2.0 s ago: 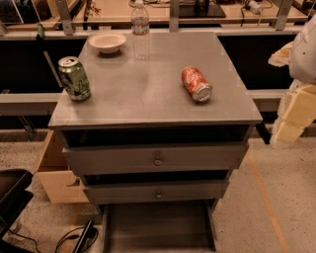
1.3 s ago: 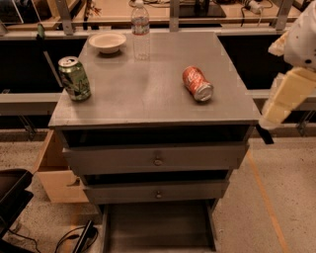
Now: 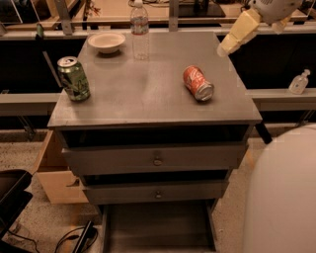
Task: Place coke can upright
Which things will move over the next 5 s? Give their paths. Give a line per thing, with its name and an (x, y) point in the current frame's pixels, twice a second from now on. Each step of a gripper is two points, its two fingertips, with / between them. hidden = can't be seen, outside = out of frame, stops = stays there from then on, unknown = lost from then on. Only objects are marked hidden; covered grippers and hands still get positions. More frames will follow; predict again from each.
robot gripper: (221, 52)/(277, 31) (216, 49)/(275, 30) (206, 50)/(265, 33) (196, 52)/(256, 35) (186, 53)/(246, 37) (180, 60)/(237, 43) (179, 68)/(233, 52) (180, 76)/(232, 63) (182, 85)/(226, 72) (188, 87)/(214, 79) (189, 85)/(211, 77)

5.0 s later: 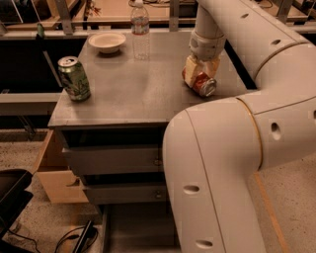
red coke can: (199, 81) (198, 80) (198, 79) (206, 67) (217, 57) (220, 54) (221, 50) (218, 51) (216, 52) (214, 57) (210, 62)
robot gripper: (189, 85)/(211, 77) (188, 84)/(210, 76) (188, 84)/(209, 75) (195, 71)/(215, 65) (205, 62)/(223, 57) (209, 60)/(222, 53) (210, 56)/(221, 47) (209, 59)/(219, 46) (208, 61)/(217, 45) (206, 67)/(215, 51) (203, 71)/(212, 56)

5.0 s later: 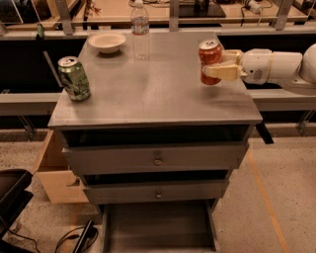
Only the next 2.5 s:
red coke can: (210, 62) (210, 67) (210, 71) (210, 74) stops
robot gripper: (203, 71)/(212, 56) (204, 75)/(213, 62) (205, 79)/(213, 67) (204, 83)/(213, 71) (203, 85)/(211, 72) (202, 86)/(210, 73)

